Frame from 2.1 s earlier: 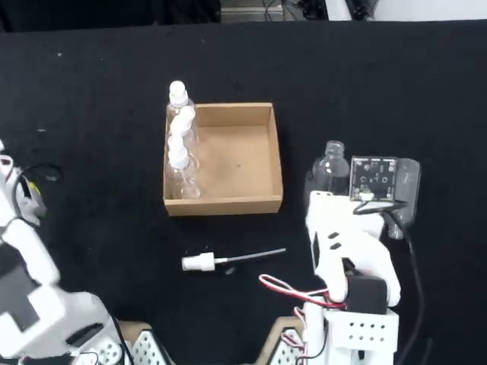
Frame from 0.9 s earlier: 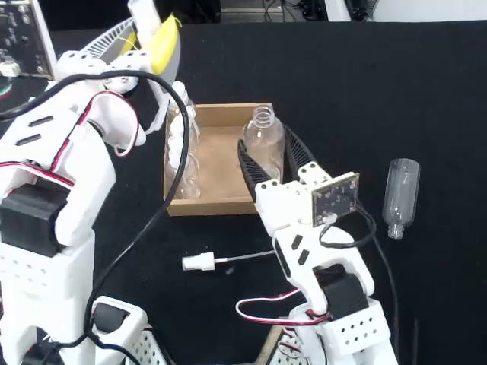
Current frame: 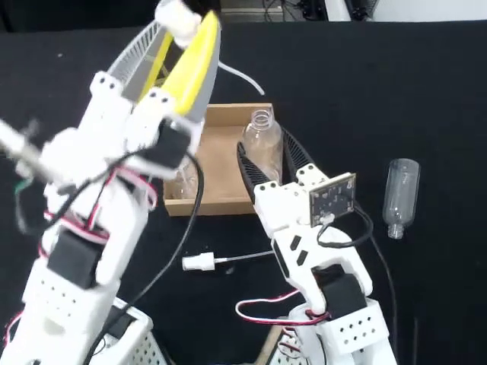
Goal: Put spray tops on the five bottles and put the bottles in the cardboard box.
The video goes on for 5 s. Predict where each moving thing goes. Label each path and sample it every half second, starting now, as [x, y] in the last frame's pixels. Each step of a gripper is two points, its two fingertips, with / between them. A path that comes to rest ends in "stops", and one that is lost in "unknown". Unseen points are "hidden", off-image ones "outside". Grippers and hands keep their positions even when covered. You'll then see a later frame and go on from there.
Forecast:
white spray top: [200, 43] [213, 71] [207, 46] [211, 51] [214, 55] [220, 60] [238, 69] [261, 99] [262, 112] [262, 115] [261, 117]
left gripper: [162, 17]/[214, 11] [174, 47]/[228, 44] [174, 16]/[221, 13] [178, 21]/[226, 19] [182, 25]/[230, 24] [190, 29]/[236, 30] [218, 36]/[258, 42] [250, 72]/[287, 86] [257, 73]/[305, 104] [230, 62]/[291, 99] [163, 62]/[207, 78]

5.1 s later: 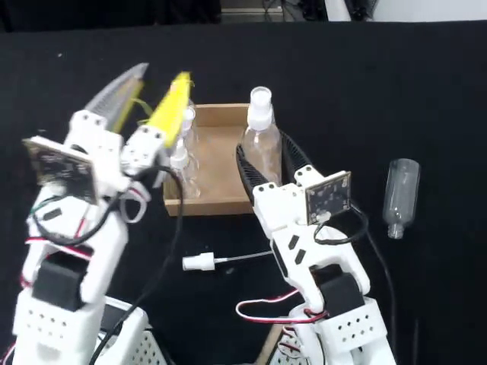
clear plastic bottle: [263, 152] [288, 150] [357, 118] [365, 113] [362, 118] [357, 128] [351, 137] [353, 139] [399, 129] [461, 126] [477, 160]
white spray top: [260, 118] [285, 113] [370, 76] [379, 76] [373, 85] [366, 97] [358, 109] [357, 111] [408, 99] [473, 88] hidden
left gripper: [148, 63]/[186, 73] [49, 119]/[82, 113] [70, 152]/[100, 145] [74, 157]/[101, 149] stops
right gripper: [238, 144]/[279, 130] [263, 138]/[306, 128] [330, 95]/[386, 96] [344, 94]/[391, 99] [342, 103]/[385, 109] [337, 113]/[378, 118] [332, 123]/[372, 128] [333, 125]/[374, 128] [380, 111]/[421, 121] [444, 110]/[479, 127] [468, 143]/[485, 166]

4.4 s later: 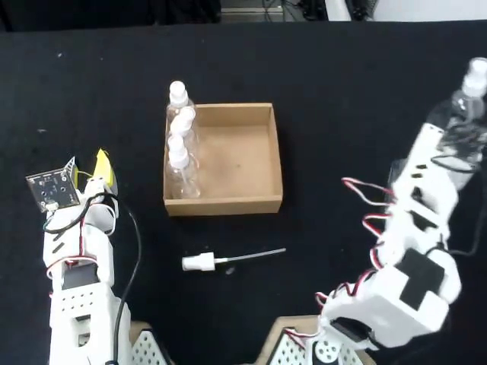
clear plastic bottle: [457, 119] [474, 153] [482, 176] [474, 186] [467, 195] [467, 199] [469, 201] [471, 199] [472, 196] [471, 191] [473, 179]
white spray top: [473, 88] hidden hidden hidden hidden hidden hidden hidden [485, 179] [482, 175] [484, 159]
clear plastic bottle: [401, 197] [401, 197] [402, 197] [401, 197] [401, 197] [382, 177] [371, 171] [377, 204] [379, 209] [378, 202] [378, 204]
right gripper: [439, 103]/[478, 119] [463, 137]/[484, 158] [475, 160]/[485, 185] [465, 170]/[485, 198] [455, 179]/[482, 209] [454, 181]/[484, 212] [461, 175]/[485, 207] [469, 169]/[485, 200] [471, 166]/[485, 198] [466, 163]/[485, 194] [462, 151]/[485, 175]

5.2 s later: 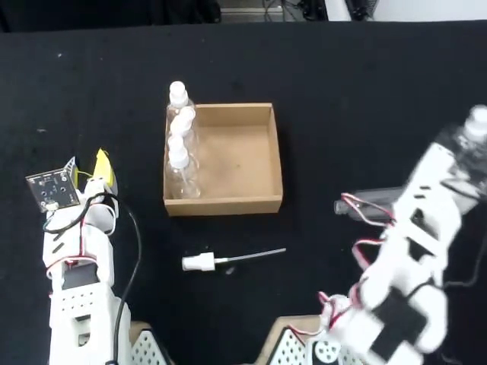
clear plastic bottle: [466, 154] [381, 135] [297, 116] [261, 110] [257, 115] [252, 124] [251, 127] stops
white spray top: [476, 132] [385, 111] [294, 91] [257, 86] [255, 91] [251, 102] [250, 105] stops
right gripper: [449, 127]/[485, 148] [362, 112]/[398, 122] [275, 97]/[312, 96] [238, 92]/[274, 87] [234, 94]/[270, 89] [231, 104]/[266, 99] [230, 106]/[264, 99] stops

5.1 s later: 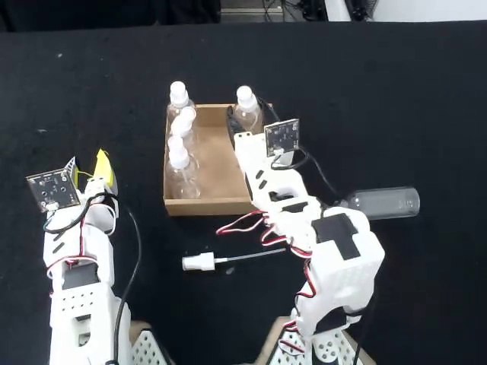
white spray top: [248, 106] [248, 106] [248, 105] [253, 104] [257, 103] stops
right gripper: [229, 106]/[260, 98] [229, 106]/[260, 98] [230, 106]/[260, 99] [233, 108]/[275, 100] [237, 109]/[290, 100] [238, 111]/[294, 102] [240, 113]/[298, 104] [265, 116]/[327, 113] [331, 118]/[396, 131] [384, 135]/[445, 147] [390, 168]/[439, 156]

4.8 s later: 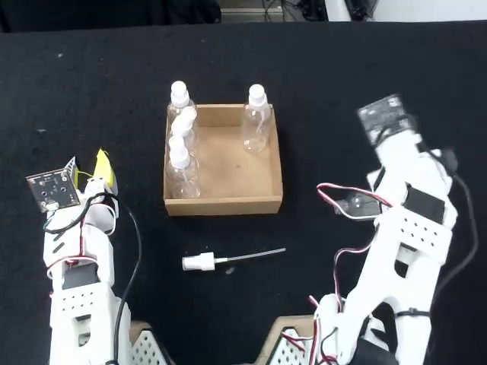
clear plastic bottle: [378, 204] [378, 204] [378, 204] [381, 214] [387, 219] hidden hidden hidden [385, 181] [327, 135] [310, 138]
left gripper: [75, 157]/[101, 149] [75, 157]/[101, 149] [79, 158]/[105, 150] [82, 158]/[108, 151] [82, 158]/[108, 151] [83, 158]/[109, 151] [83, 158]/[109, 151] [83, 158]/[109, 151] [83, 159]/[109, 153] [85, 165]/[111, 158] [84, 165]/[111, 158]
right gripper: [392, 152]/[450, 151] [386, 191]/[422, 164] [383, 217]/[400, 176] [383, 231]/[386, 195] [380, 232]/[394, 205] [384, 226]/[413, 209] [387, 215]/[419, 203] [385, 201]/[419, 190] [370, 179]/[407, 170] [306, 125]/[351, 123] [291, 123]/[338, 124]

